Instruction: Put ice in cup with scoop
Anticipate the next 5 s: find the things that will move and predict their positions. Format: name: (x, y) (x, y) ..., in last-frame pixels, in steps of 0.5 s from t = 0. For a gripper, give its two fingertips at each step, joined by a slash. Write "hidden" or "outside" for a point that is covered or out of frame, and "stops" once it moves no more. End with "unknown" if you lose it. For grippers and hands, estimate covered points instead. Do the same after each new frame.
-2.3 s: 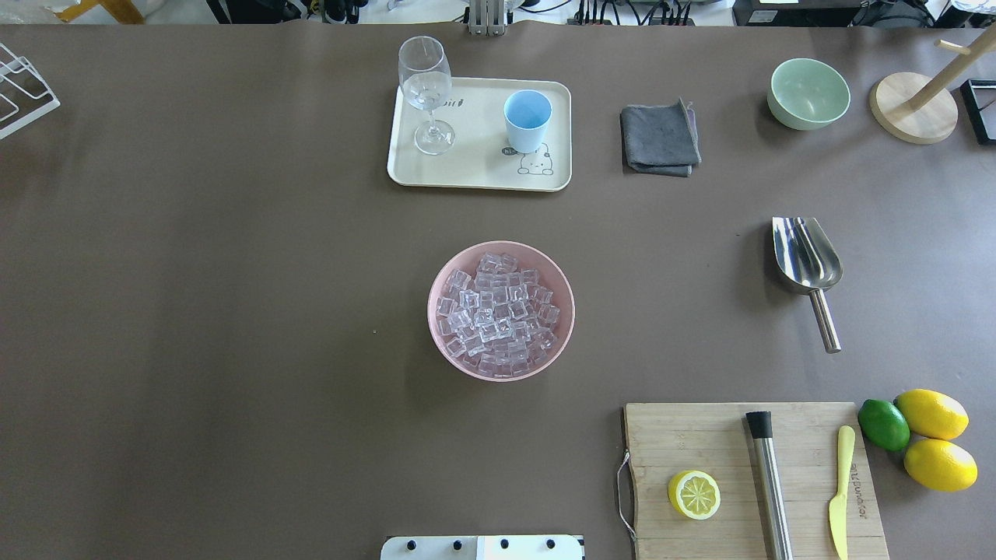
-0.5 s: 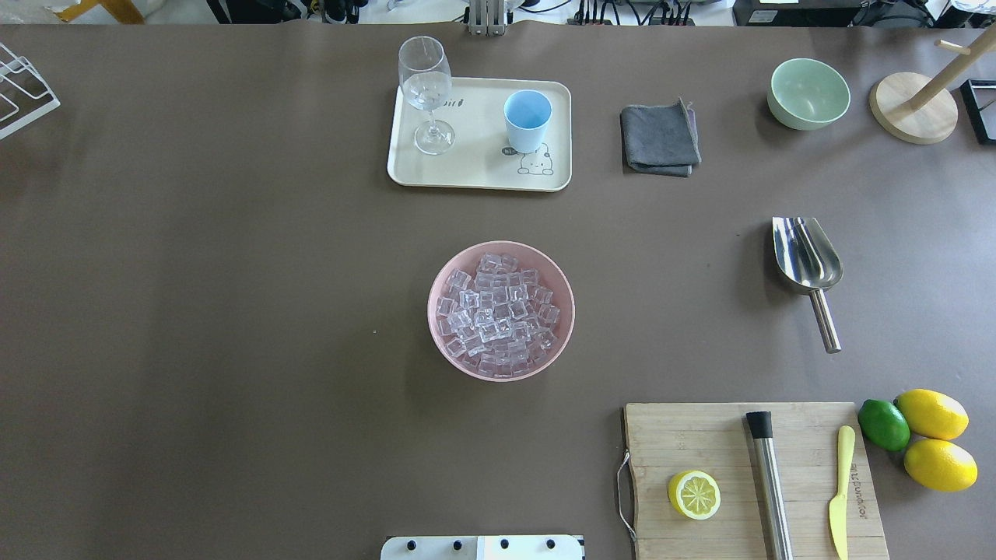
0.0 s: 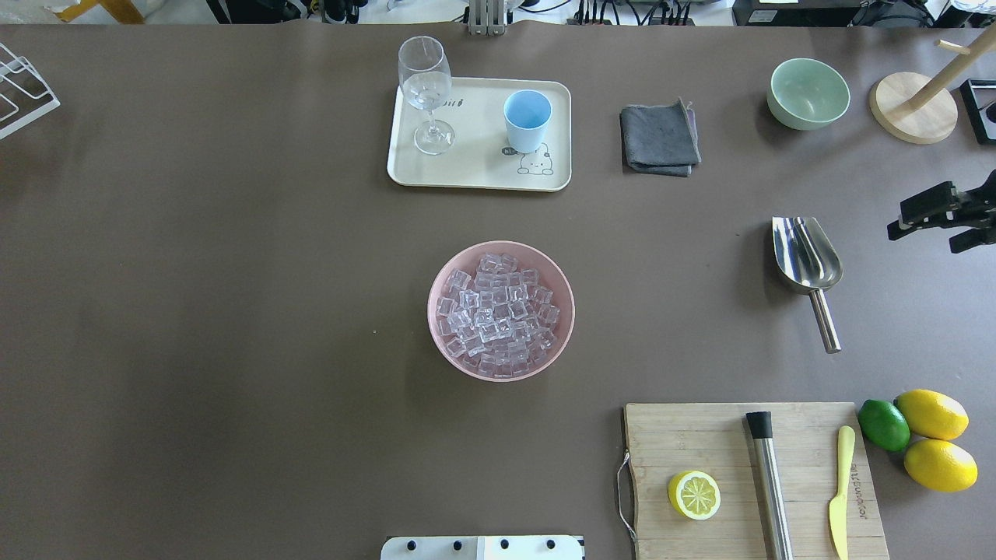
metal scoop: (809, 269) (809, 269) (809, 269) (809, 269) (809, 269) (808, 270) (794, 229) (748, 215) (711, 228) (695, 242) (679, 255)
robot's left gripper: outside/(13, 256) (142, 256)/(167, 289) (213, 282)/(225, 325) (269, 333)/(264, 386) (298, 333)/(290, 393) (330, 302)/(330, 361) (382, 298)/(382, 356) (403, 296)/(405, 352) (415, 290)/(418, 345) (429, 293)/(432, 347) (436, 299)/(437, 352)
robot's right gripper: (894, 233)/(953, 245) (832, 286)/(888, 287) (808, 316)/(863, 312) (798, 322)/(851, 318) (810, 325)/(829, 323) (817, 321)/(830, 320) (827, 294)/(839, 290) (797, 265)/(806, 254) (780, 270)/(782, 254) (779, 253)/(774, 237) (750, 235)/(742, 222)

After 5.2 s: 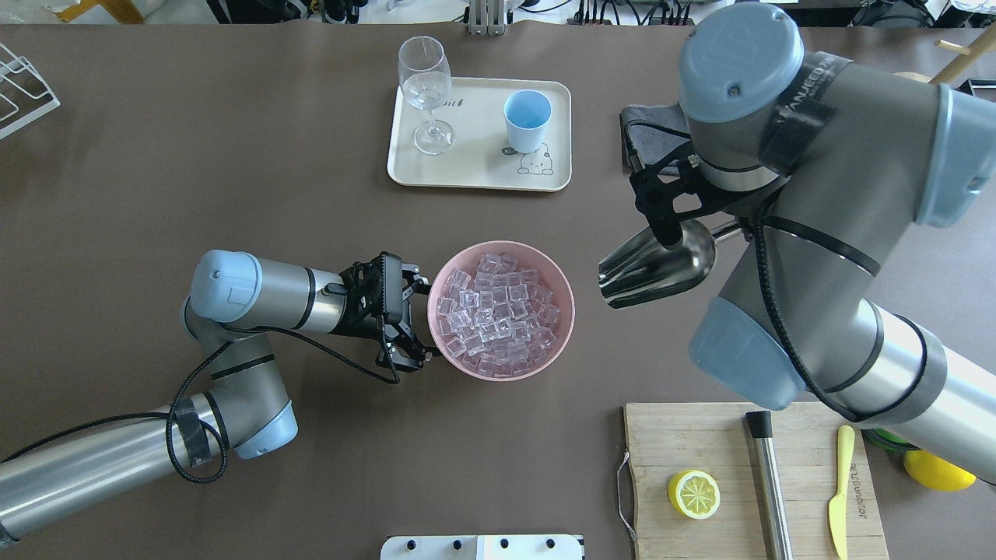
metal scoop: (674, 260) (646, 262) (626, 260) (618, 259) (614, 271) (604, 279) (593, 285) (586, 285) (566, 289) (560, 289) (554, 288)
robot's right gripper: (725, 226)/(718, 213) (692, 240)/(686, 227) (695, 260)/(689, 247) (686, 250)/(683, 237) (681, 268)/(679, 254) (672, 275)/(669, 262) (658, 283)/(656, 270) (648, 284)/(646, 271) (636, 288)/(635, 275) (627, 289)/(626, 275) (627, 292)/(626, 279)

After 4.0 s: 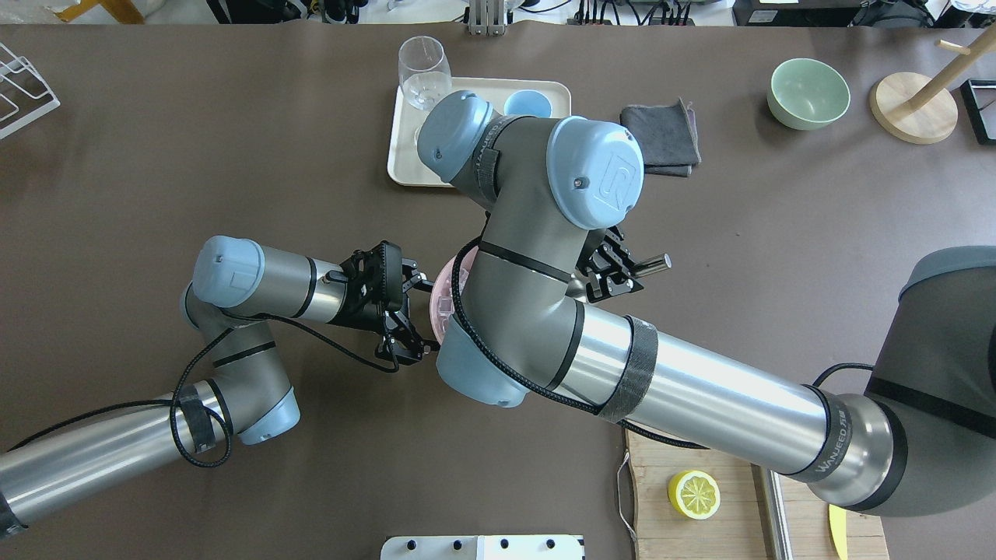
metal scoop: (566, 289) (561, 289) (555, 288) (549, 288) (543, 288) (538, 288) (530, 286) stops
pink bowl of ice: (503, 310) (500, 305) (497, 301) (494, 299) (493, 300) (490, 298) (487, 296) (486, 296) (486, 294) (489, 283) (490, 278)
robot's right gripper: (637, 288)/(635, 275) (627, 289)/(626, 275) (627, 292)/(627, 278) (620, 295)/(620, 281) (617, 295)/(618, 281) (611, 293)/(612, 279) (592, 297)/(595, 283) (585, 300)/(588, 287) (582, 299)/(586, 286) (582, 299)/(586, 286) (592, 305)/(596, 291)

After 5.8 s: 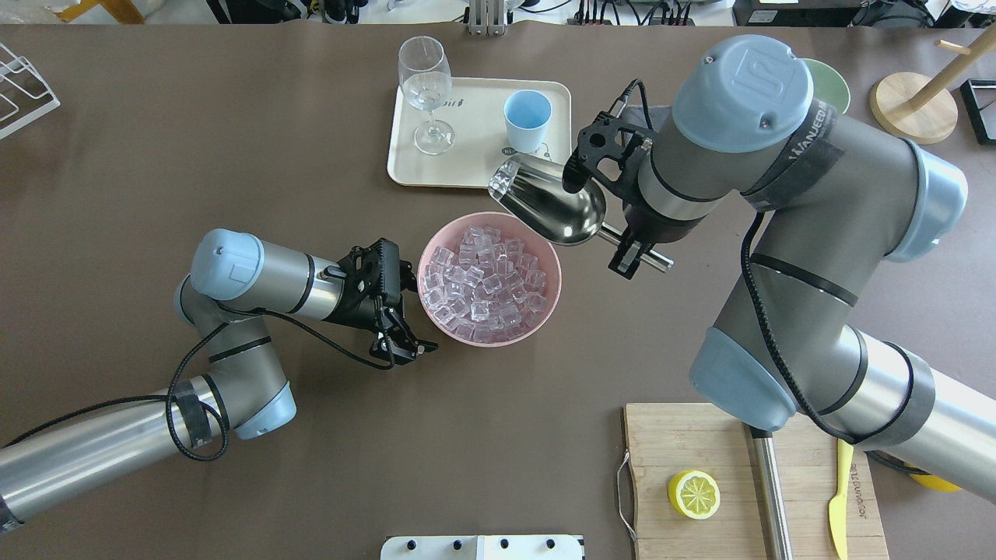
metal scoop: (563, 205) (563, 160) (587, 110) (606, 114) (600, 121) (591, 124) (588, 124) (590, 125) (593, 125) (616, 121) (705, 113)
robot's left gripper: (427, 297)/(430, 348) (387, 282)/(389, 335) (326, 278)/(335, 332) (275, 250)/(296, 300) (205, 230)/(236, 273) (99, 218)/(139, 254) outside outside outside stops
robot's right gripper: (622, 266)/(629, 253) (612, 210)/(621, 198) (628, 181)/(638, 169) (644, 178)/(654, 169) (628, 185)/(640, 178) (621, 182)/(633, 175) (610, 169)/(622, 163) (622, 162)/(634, 155) (629, 158)/(641, 150) (682, 137)/(694, 130) (790, 169)/(805, 162)

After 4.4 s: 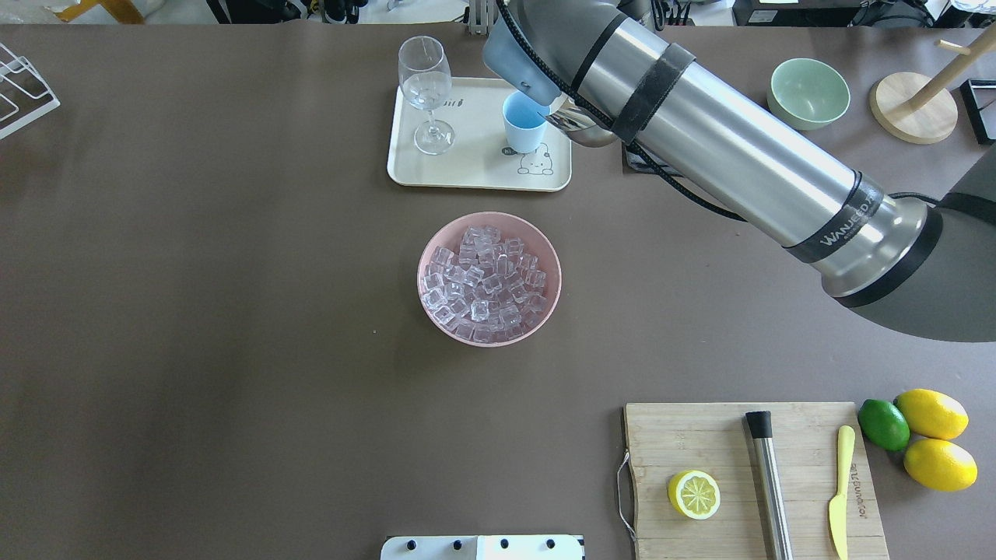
metal scoop: (595, 123) (683, 115) (763, 133) (828, 189) (818, 217) (801, 242) (787, 268) (785, 280) stops
robot's right gripper: (660, 142)/(673, 134) (763, 152)/(777, 144) (853, 225)/(869, 219) (857, 260)/(874, 259) (810, 273)/(825, 274) (796, 302)/(810, 304) (786, 323)/(801, 325) (775, 325)/(804, 329) (780, 279)/(841, 288) (947, 192)/outside outside

